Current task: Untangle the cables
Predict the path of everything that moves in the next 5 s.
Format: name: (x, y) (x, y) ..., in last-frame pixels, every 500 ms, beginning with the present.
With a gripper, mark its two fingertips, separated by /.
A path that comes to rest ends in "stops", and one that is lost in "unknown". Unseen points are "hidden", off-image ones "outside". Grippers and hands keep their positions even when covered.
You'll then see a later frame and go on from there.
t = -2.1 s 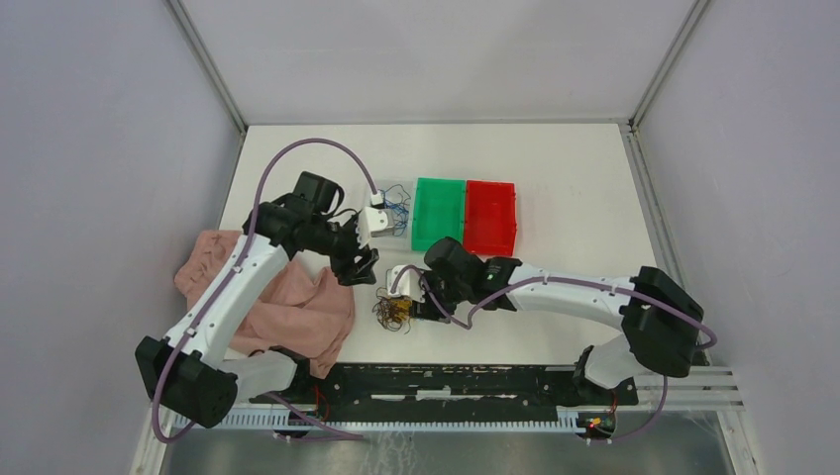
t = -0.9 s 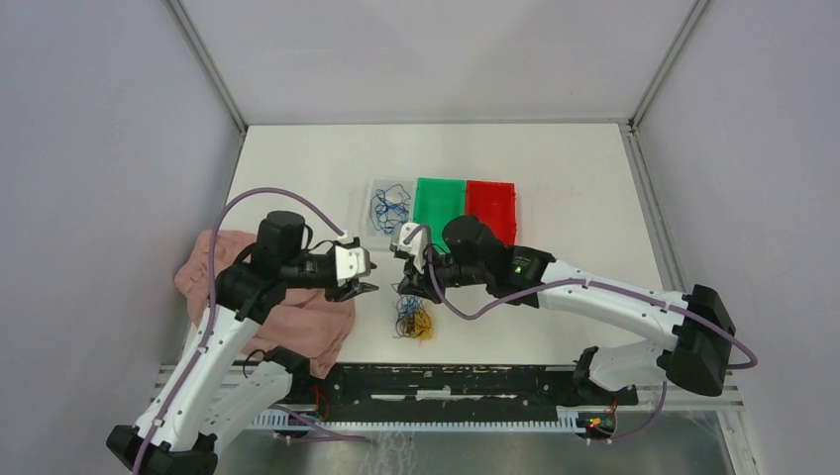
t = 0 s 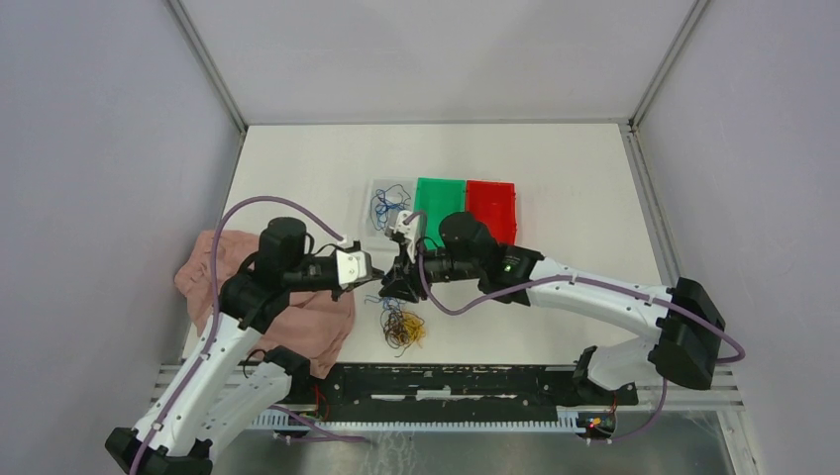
blue cable: (390, 304) (394, 278) (391, 274) (389, 259) (390, 238) (391, 228) (389, 204) (391, 211) (391, 215) stops
yellow cable: (411, 328) (416, 331) (415, 328) (403, 328) (397, 311) (393, 301) stops
dark brown cable: (398, 328) (403, 324) (402, 320) (393, 328) (383, 304) (379, 290) stops
dark brown cable: (398, 331) (403, 327) (402, 323) (393, 332) (385, 308) (382, 295) stops
robot's left gripper: (385, 275)/(385, 275) (387, 260)/(387, 260) (388, 254)/(388, 254) (390, 232)/(390, 232) (388, 209)/(388, 209) (386, 208)/(386, 208) (379, 181)/(379, 181) (377, 191)/(377, 191) (389, 198)/(389, 198) (384, 193)/(393, 200) (359, 158)/(382, 175)
robot's right gripper: (380, 292)/(382, 284) (409, 271)/(425, 250) (387, 267)/(402, 251) (371, 283)/(386, 269) (397, 290)/(412, 279) (408, 268)/(428, 250) (418, 256)/(440, 240) (441, 246)/(466, 235) (446, 243)/(472, 232) stops

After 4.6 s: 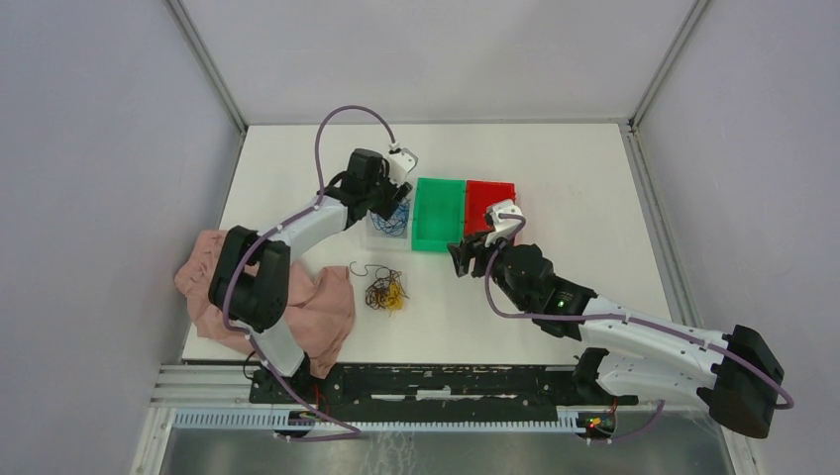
yellow cable: (392, 298) (392, 298) (392, 298) (392, 298) (392, 298) (392, 298) (392, 299) (394, 306) (400, 326) stops
dark brown cable: (379, 287) (379, 287) (379, 287) (379, 287) (379, 287) (379, 287) (379, 288) (382, 294) (392, 310) (396, 311) (402, 313)
dark brown cable: (382, 293) (382, 293) (382, 293) (382, 293) (382, 293) (382, 293) (382, 293) (383, 299) (395, 316) (397, 316) (403, 318)
robot's left gripper: (377, 189)/(395, 204) (361, 159)/(384, 177) (379, 207)/(393, 221) (389, 204)/(395, 210) (391, 201)/(394, 204) (383, 191)/(403, 212) (362, 210)/(382, 236) (340, 247)/(358, 267) (347, 257)/(361, 278) stops
robot's right gripper: (449, 242)/(475, 232) (447, 247)/(472, 236) (441, 253)/(464, 242) (444, 253)/(466, 243) (442, 255)/(462, 245) (434, 257)/(456, 244) (399, 279)/(417, 264) (384, 281)/(393, 272) (402, 303)/(414, 289) (400, 299)/(413, 284) (401, 282)/(401, 282)

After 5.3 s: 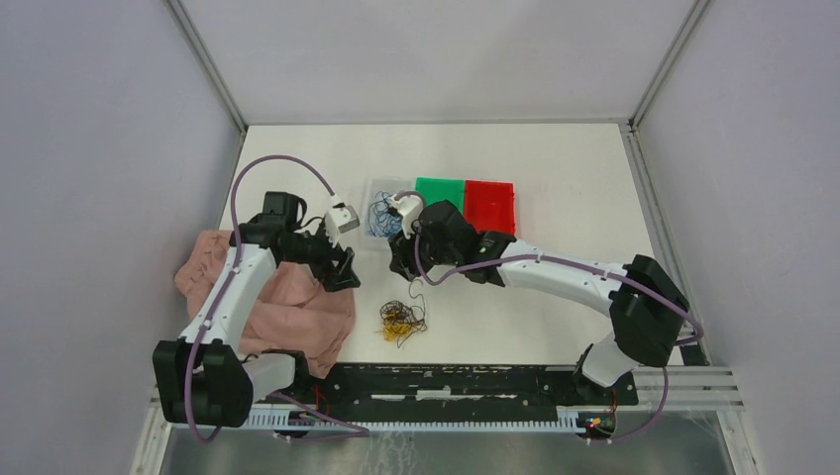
yellow cable: (398, 331) (398, 331) (398, 329) (426, 279) (398, 277) (388, 285) (385, 275) (383, 254) (385, 254) (388, 258) (391, 259)
dark brown cable: (403, 311) (403, 312) (404, 311) (412, 272) (384, 269) (377, 279) (377, 274) (378, 263) stops
dark brown cable: (403, 318) (403, 318) (404, 318) (418, 282) (392, 283) (381, 286) (379, 279) (379, 266) stops
robot's left gripper: (347, 260)/(360, 283) (349, 259)/(361, 282) (348, 256)/(360, 279) (355, 233)/(366, 262) (372, 261)/(378, 284) (374, 275)/(374, 275) (373, 263)/(373, 263) (375, 255)/(375, 255) (373, 254)/(373, 254) stops
robot's right gripper: (392, 267)/(404, 255) (419, 301)/(431, 292) (417, 295)/(418, 294) (397, 257)/(397, 257) (364, 240)/(364, 240) (359, 240)/(361, 237) (392, 276)/(407, 256) (386, 262)/(399, 250) (447, 250)/(449, 249) (423, 271)/(442, 256) (396, 261)/(402, 252)

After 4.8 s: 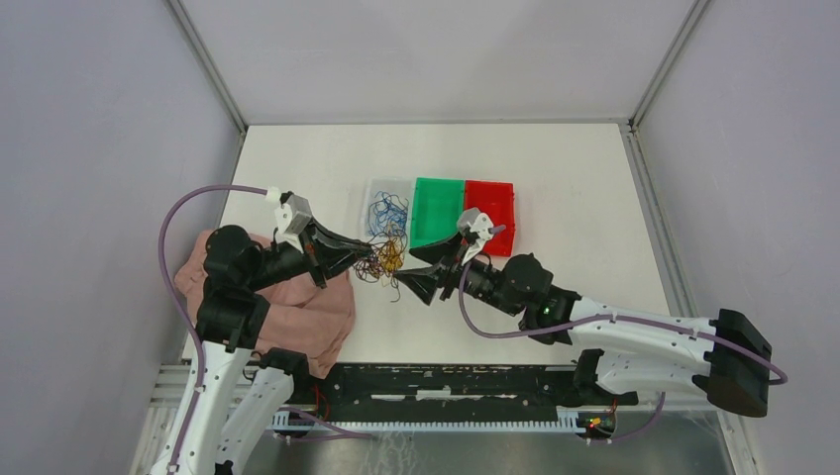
yellow cable: (389, 258) (395, 260) (403, 257) (395, 281) (403, 301) (410, 303) (402, 306) (402, 300) (394, 289) stops
dark brown cable: (378, 264) (383, 261) (396, 259) (401, 273) (405, 277) (398, 269) (389, 273) (390, 275) (385, 268) (378, 271) (371, 270)
dark brown cable: (378, 268) (382, 269) (382, 266) (380, 285) (393, 295) (401, 291) (393, 293) (392, 290) (387, 279) (387, 276) (393, 274)
robot's left gripper: (372, 246)/(372, 246) (374, 251)/(374, 251) (371, 255)/(371, 255) (364, 272)/(364, 272) (355, 264)/(368, 303) (378, 250)/(388, 283) (392, 260)/(398, 281) (398, 249)/(398, 249) (396, 228)/(396, 228) stops
robot's right gripper: (394, 272)/(408, 251) (414, 250)/(414, 250) (447, 240)/(447, 240) (492, 208)/(492, 208) (450, 223)/(450, 223) (398, 215)/(398, 215) (375, 203)/(375, 203) (383, 247)/(398, 217) (426, 280)/(443, 247) (388, 262)/(405, 233) (370, 251)/(383, 231)

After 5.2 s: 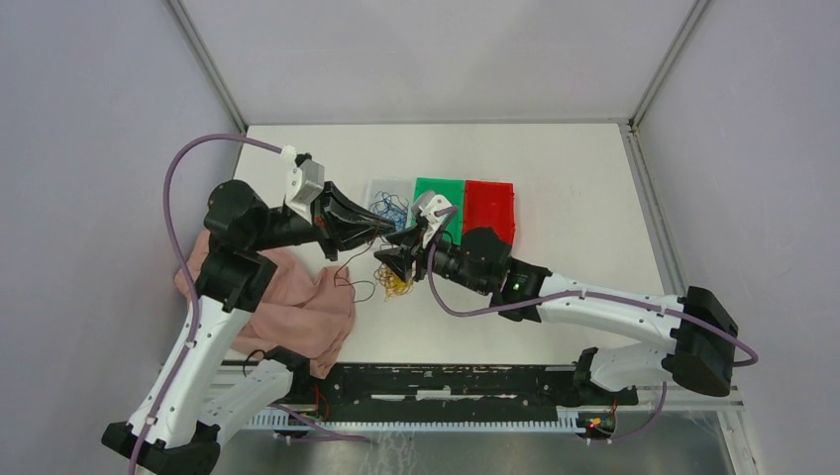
yellow cable: (394, 281) (412, 268) (430, 275) (441, 288) (435, 302) (415, 313) stops
dark brown cable: (366, 265) (367, 255) (365, 235) (345, 206) (314, 170) (387, 209) (411, 204) (421, 210) (429, 207) (437, 205) (444, 207)
dark brown cable: (395, 272) (415, 276) (433, 288) (444, 302) (445, 307) (437, 307) stops
robot's left gripper: (396, 225)/(396, 225) (391, 214)/(391, 214) (386, 183)/(386, 183) (351, 106)/(351, 106) (316, 46)/(316, 46) (392, 126)/(392, 126) (413, 141)/(413, 141) (435, 148)/(435, 148) (439, 145)/(439, 145) (440, 140)/(440, 140) (452, 147)/(452, 147)
robot's right gripper: (376, 251)/(387, 237) (407, 276)/(417, 265) (422, 289)/(433, 279) (433, 303)/(446, 292) (437, 306)/(454, 293) (439, 284)/(465, 265) (437, 263)/(466, 243) (405, 238)/(424, 219) (407, 223)/(422, 214) (427, 209)/(439, 206) (431, 200)/(442, 199)

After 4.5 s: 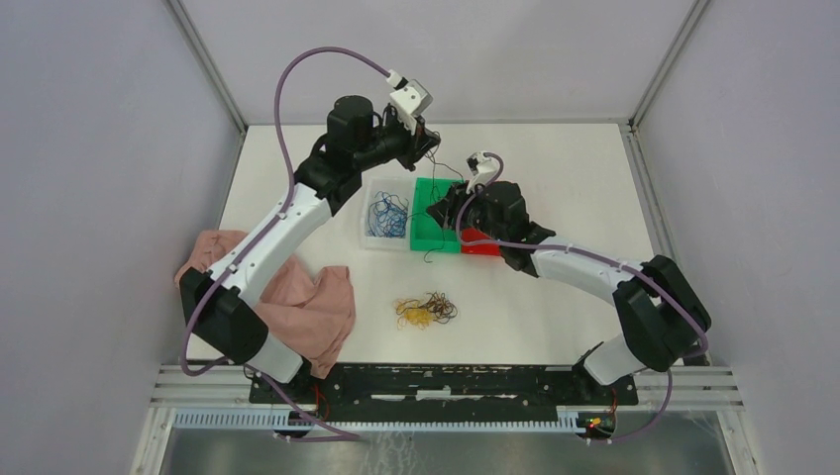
dark brown cable: (437, 205) (444, 207) (453, 206) (457, 194) (455, 190) (458, 188) (461, 186) (447, 200) (435, 208) (419, 198) (417, 197)
robot's left gripper: (440, 139)/(440, 139) (454, 147)/(454, 147) (473, 141)/(473, 141) (482, 133)/(482, 133) (469, 141)/(469, 141) (472, 148)/(472, 148) (478, 151)/(478, 151) (451, 181)/(451, 181) (410, 194)/(410, 194) (375, 161)/(375, 161) (378, 152)/(378, 152)
robot's right gripper: (428, 208)/(439, 205) (431, 200)/(442, 198) (450, 192)/(455, 192) (460, 188)/(461, 188) (458, 178)/(458, 178) (460, 168)/(460, 168) (477, 180)/(477, 180) (483, 184)/(483, 184) (460, 195)/(460, 195) stops

